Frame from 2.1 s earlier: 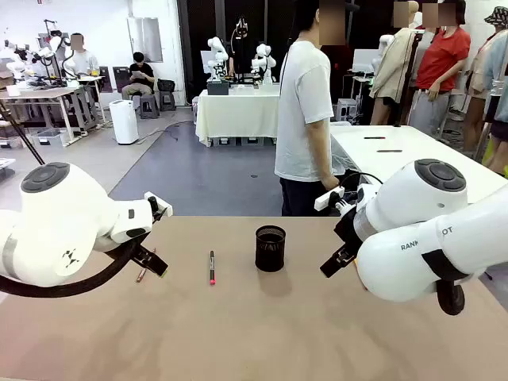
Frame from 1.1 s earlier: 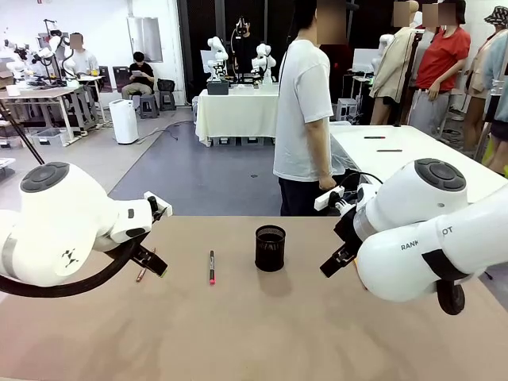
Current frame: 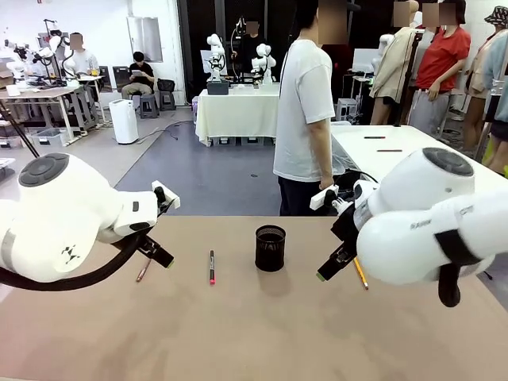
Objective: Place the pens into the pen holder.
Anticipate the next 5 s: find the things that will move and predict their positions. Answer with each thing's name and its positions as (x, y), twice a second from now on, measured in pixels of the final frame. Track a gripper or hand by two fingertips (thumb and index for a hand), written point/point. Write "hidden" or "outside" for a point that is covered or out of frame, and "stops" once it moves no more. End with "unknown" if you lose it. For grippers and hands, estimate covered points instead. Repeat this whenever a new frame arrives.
robot's left gripper: (170, 263)/(145, 244) (175, 237)/(154, 210) (174, 237)/(154, 211) (175, 237)/(154, 211) (173, 221)/(156, 201) (111, 173)/(100, 157) (95, 153)/(83, 140) (90, 142)/(78, 128) stops
robot's right gripper: (342, 259)/(318, 280) (372, 212)/(350, 231) (376, 203)/(355, 223) (377, 204)/(356, 223) (397, 185)/(382, 204) (435, 156)/(428, 173) (463, 131)/(460, 144) (492, 111)/(495, 121) (498, 113)/(500, 122) (498, 113)/(500, 123) (489, 115)/(491, 124)

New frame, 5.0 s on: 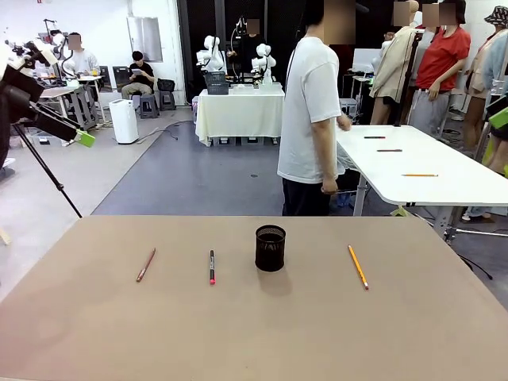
black marker with red cap: (375, 137) (375, 137) (375, 137) hidden hidden hidden (352, 133) (352, 134) (352, 135) (353, 131) (353, 118)
reddish-brown pen: (390, 151) (390, 151) hidden hidden hidden hidden hidden (390, 151) hidden hidden (356, 115)
hand on the left: (337, 190)/(331, 194) (331, 190)/(325, 194) (328, 191)/(322, 194) (337, 164)/(335, 168) (346, 137)/(347, 142) (352, 127)/(354, 131) (356, 127)/(359, 132) (357, 131)/(359, 135) (356, 132)/(359, 136) (357, 128)/(360, 132) (360, 118)/(364, 121)
hand on the right: (345, 129)/(350, 128) (372, 133)/(380, 135) (371, 136)/(378, 138) (361, 131)/(366, 133) (350, 126)/(355, 128) (348, 125)/(353, 127) (352, 125)/(358, 128) (372, 136)/(379, 139) (385, 143)/(393, 146) (381, 138)/(388, 140) (352, 113)/(356, 114)
robot's right gripper: (489, 115)/(491, 124) (424, 151)/(407, 159) (412, 223)/(383, 234) (413, 244)/(383, 254) (407, 247)/(375, 254) (383, 258)/(350, 260) (378, 260)/(345, 260) (373, 259)/(341, 258) (366, 258)/(343, 257) (358, 255)/(350, 255) (356, 255)/(353, 255)

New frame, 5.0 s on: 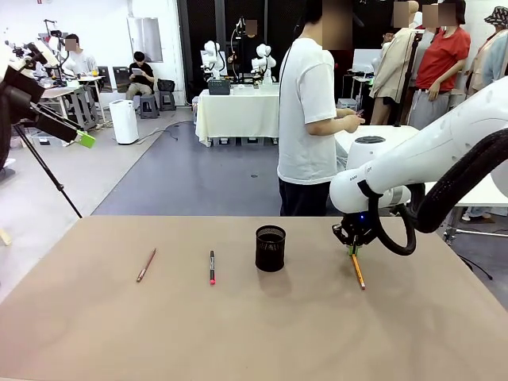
yellow pencil: (357, 268) (359, 261) (356, 226) (348, 197) (347, 192) (348, 175) (368, 138) (366, 133) (370, 134) (370, 135) (339, 149)
black marker with red cap: (353, 118) (349, 116) (346, 118) (343, 122) hidden hidden hidden hidden (351, 116) (348, 113) hidden
reddish-brown pen: (356, 115) (350, 114) (347, 116) (344, 119) hidden hidden hidden hidden (350, 113) (348, 112) hidden
yellow pencil: hidden (420, 175) (420, 175) (420, 175) (420, 175) (419, 175) (411, 163) (384, 122) (349, 116) (346, 115) hidden
hand on the left: (360, 118)/(364, 121) (354, 114)/(358, 117) (352, 116)/(356, 120) (381, 138)/(386, 143) (405, 170)/(413, 173) (406, 175)/(413, 176) (406, 163)/(413, 164) (384, 120)/(386, 124) (352, 112)/(356, 117) (352, 110)/(356, 113) (347, 107)/(350, 111)
hand on the right: (352, 113)/(356, 114) (347, 114)/(352, 115) (344, 116)/(350, 117) (342, 120)/(348, 121) outside outside (341, 122)/(345, 124) outside (349, 111)/(354, 112) (345, 109)/(351, 110) (338, 110)/(344, 113)
robot's right gripper: (356, 255)/(353, 255) (356, 253)/(353, 253) (350, 217)/(348, 216) (336, 177)/(335, 177) (337, 175)/(336, 175) (338, 145)/(337, 144) (371, 111)/(373, 110) (362, 109)/(362, 109) (368, 111)/(369, 111) (368, 112)/(369, 112) (336, 122)/(337, 122)

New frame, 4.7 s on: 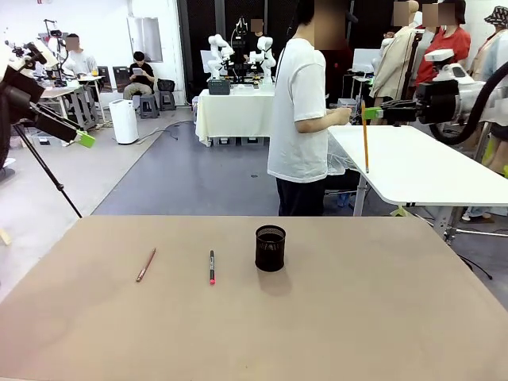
yellow pencil: (365, 137) (321, 157) (306, 169) (293, 179) (276, 191) (269, 194) (277, 177) (289, 157) (332, 145) (361, 147) (382, 146)
black marker with red cap: hidden hidden hidden hidden (305, 125) (314, 129) hidden hidden (325, 144) (328, 152) (318, 156)
reddish-brown pen: hidden hidden hidden hidden hidden hidden hidden hidden (322, 141) (292, 148) (270, 206)
hand on the left: (348, 110)/(351, 113) (346, 106)/(350, 109) (340, 107)/(344, 111) (331, 109)/(335, 113) (309, 117)/(313, 122) (305, 127)/(312, 138) (309, 139)/(316, 150) (313, 152)/(319, 161) (321, 139)/(327, 143) (289, 141)/(287, 147) (266, 189)/(264, 196)
hand on the right: (341, 110)/(347, 111) (336, 110)/(341, 113) (332, 118)/(336, 122) (326, 126)/(329, 131) (309, 128)/(308, 136) (315, 131)/(311, 140) (327, 142)/(324, 150) (340, 154)/(337, 161) (325, 148)/(320, 155) (326, 154)/(319, 157) (319, 154)/(312, 160)
robot's right gripper: (364, 113)/(365, 113) (319, 134)/(319, 135) (288, 159)/(289, 159) (288, 159)/(289, 160) (272, 174)/(272, 175) (264, 175)/(265, 176) (265, 170)/(265, 171) (285, 139)/(285, 140) (327, 121)/(327, 121) (361, 122)/(361, 123) (385, 121)/(386, 121)

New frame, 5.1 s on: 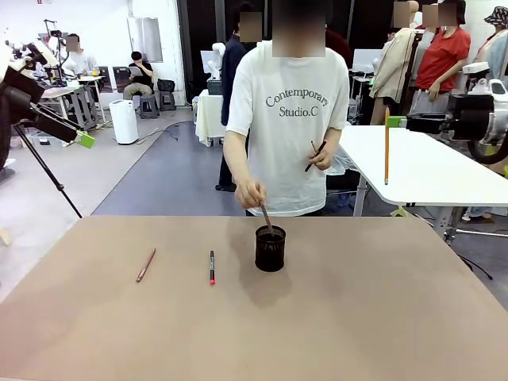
black marker with red cap: (316, 156) (307, 160) (287, 159) (274, 164) (264, 193) (261, 223) (263, 232) (264, 241) stops
reddish-brown pen: (266, 217) (269, 235) (267, 246) stops
yellow pencil: (317, 153) (309, 157) (292, 160) (303, 165) (310, 168) (309, 169) (302, 170) (295, 170) (259, 187) (266, 227) (267, 235)
hand on the left: (262, 198)/(260, 206) (268, 217)/(267, 225) (284, 152)/(287, 160) (272, 154)/(273, 160) (261, 177)/(260, 184) (260, 193)/(260, 200) (275, 175)/(275, 182) (289, 157)/(291, 164) (251, 167)/(248, 175) (258, 206)/(257, 214) (258, 192)/(245, 197)
hand on the right: (317, 154)/(310, 160) (309, 156)/(301, 161) (292, 156)/(285, 163) (301, 161)/(295, 167) (309, 164)/(303, 168) (311, 164)/(305, 168) (304, 164)/(297, 168) (298, 164)/(290, 168) (319, 167)/(315, 178) (326, 187)/(327, 196) (339, 206)/(343, 213)

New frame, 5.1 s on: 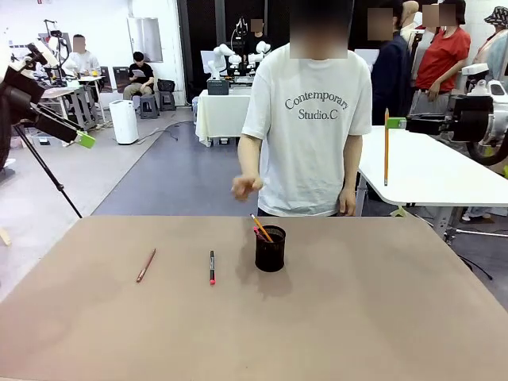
yellow pencil: (387, 147) (387, 147) (385, 147) (368, 152) (322, 167) (295, 175) (296, 177) (288, 190) (278, 203) (274, 218) (272, 232)
hand on the left: (257, 187)/(242, 191) (261, 199)/(254, 206) (245, 210)/(239, 214) outside outside outside outside outside outside outside outside
robot's right gripper: (387, 122)/(387, 123) (387, 122)/(387, 123) (387, 122)/(387, 123) (371, 127)/(371, 127) (322, 145)/(322, 146) (296, 152)/(296, 153) (297, 154)/(297, 155) (289, 167)/(289, 168) (277, 182)/(277, 183) (271, 199)/(272, 199) (269, 201)/(269, 204)

